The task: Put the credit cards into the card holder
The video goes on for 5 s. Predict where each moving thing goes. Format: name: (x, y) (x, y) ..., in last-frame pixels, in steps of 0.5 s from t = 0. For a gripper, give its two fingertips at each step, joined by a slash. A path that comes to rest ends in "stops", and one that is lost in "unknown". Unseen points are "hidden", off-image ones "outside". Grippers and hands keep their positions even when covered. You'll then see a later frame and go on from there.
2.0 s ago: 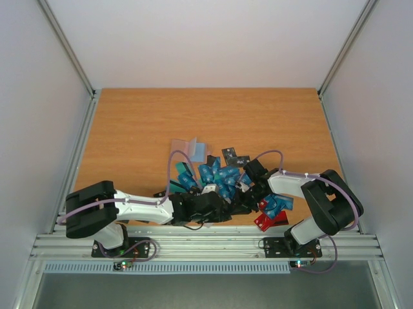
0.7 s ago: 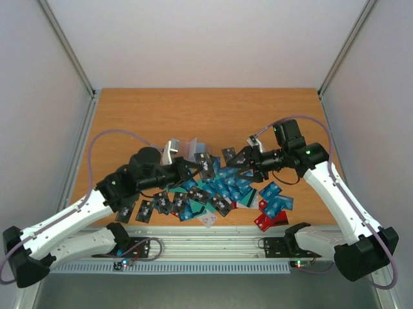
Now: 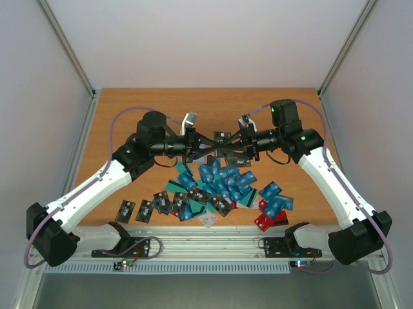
black VIP card: (223, 144) (217, 133) (216, 130) (216, 126) (221, 127) (227, 128) (228, 127) (227, 125) (223, 131) (207, 152) (195, 154)
robot's left gripper: (219, 145)/(219, 145) (214, 135)/(214, 135) (213, 128)/(213, 128) (211, 127)/(211, 127) (213, 130)/(213, 125) (216, 134)/(219, 126) (225, 125)/(225, 119) (224, 125)/(224, 125) (221, 128)/(221, 128) (206, 151)/(206, 151) (195, 150)/(195, 150)
robot's right gripper: (221, 149)/(222, 151) (216, 139)/(217, 140) (216, 130)/(216, 132) (218, 123)/(219, 124) (220, 124)/(220, 124) (233, 125)/(233, 125) (231, 123)/(231, 123) (231, 121)/(231, 121) (238, 132)/(246, 135) (240, 142)/(247, 145) (230, 147)/(238, 150)

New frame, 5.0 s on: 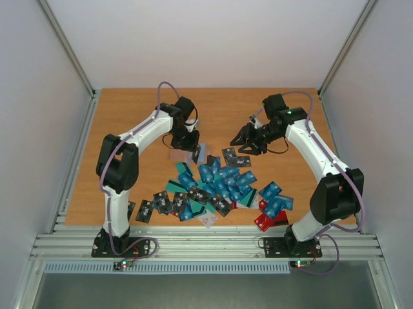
black VIP card: (196, 154) (186, 152) (183, 150) (182, 148) (187, 149) (191, 147) (191, 145) (191, 144) (192, 145) stops
robot's left gripper: (196, 150)/(196, 150) (185, 149)/(185, 149) (182, 143)/(182, 143) (181, 146)/(181, 146) (185, 148)/(185, 148) (189, 144)/(189, 144) (189, 144)/(189, 144) (189, 143)/(189, 143) (191, 144)/(191, 144) stops
robot's right gripper: (231, 147)/(238, 149) (212, 149)/(219, 150) (199, 144)/(204, 145) (196, 147)/(201, 148) (198, 152)/(202, 153) (199, 152)/(204, 153) (200, 151)/(205, 152) (200, 151)/(205, 152) (205, 149)/(211, 150) (211, 154)/(215, 155) (212, 155)/(215, 156)

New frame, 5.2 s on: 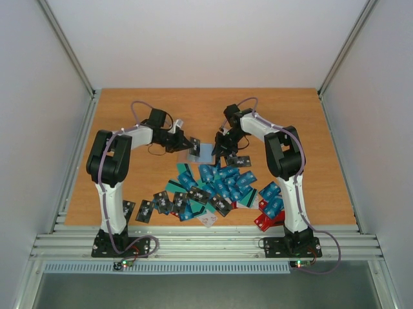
black VIP card: (195, 147) (194, 151) (192, 151) (193, 153) (194, 152) (195, 152) (197, 151) (199, 150) stops
robot's left gripper: (193, 146)/(193, 146) (192, 150)/(192, 150) (191, 150)/(191, 150) (191, 153)/(191, 153) (193, 152)/(193, 152) (194, 150)/(194, 150) (195, 150)/(195, 150) (198, 149)/(198, 149) (201, 150)/(202, 150) (199, 152)/(202, 151) (198, 151)/(203, 149)

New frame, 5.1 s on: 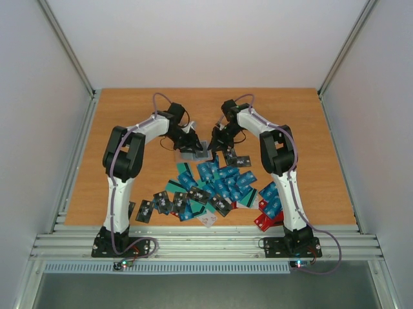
robot's left gripper: (198, 151)/(203, 149) (198, 147)/(202, 145) (196, 147)/(206, 144) (188, 147)/(204, 144) (189, 147)/(191, 146) (190, 151)/(190, 151) (191, 151)/(191, 151) (191, 152)/(191, 152) (191, 151)/(191, 151) (190, 150)/(190, 150) (192, 148)/(192, 148)
robot's right gripper: (208, 150)/(211, 151) (207, 147)/(210, 148) (206, 146)/(211, 147) (204, 142)/(209, 143) (201, 139)/(206, 141) (199, 144)/(204, 146) (198, 145)/(203, 146) (197, 145)/(202, 146) (193, 147)/(197, 149) (196, 144)/(201, 145) (199, 144)/(204, 145)

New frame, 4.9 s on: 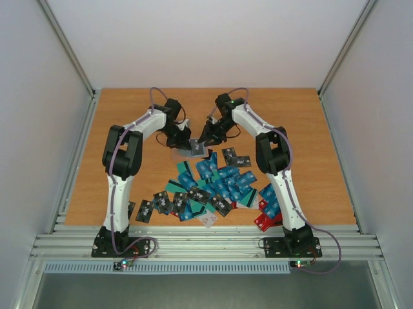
robot's right gripper: (199, 144)/(204, 145) (200, 146)/(204, 146) (199, 146)/(204, 147) (199, 147)/(204, 147) (200, 146)/(205, 146) (199, 147)/(204, 146) (198, 150)/(203, 149) (199, 150)/(204, 150) (198, 151)/(203, 151) (196, 150)/(201, 150) (190, 147)/(195, 146)

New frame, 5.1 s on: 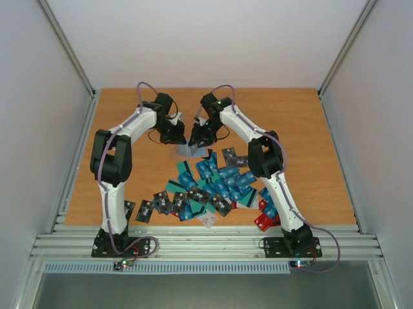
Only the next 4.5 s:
black VIP card: (191, 145) (183, 149) (183, 149) (183, 149) (183, 149) (183, 149) hidden hidden hidden hidden
robot's left gripper: (186, 142)/(186, 142) (172, 149)/(172, 148) (167, 153)/(169, 153) (166, 162)/(173, 161) (193, 178)/(199, 178) (224, 167)/(231, 168) (242, 167)/(248, 168) (242, 171)/(248, 172) stops
robot's right gripper: (190, 147)/(195, 147) (180, 150)/(185, 150) (176, 150)/(182, 150) (189, 147)/(195, 146) (235, 177)/(243, 177) (250, 174)/(259, 177) (247, 180)/(255, 185) (244, 177)/(251, 183) stops

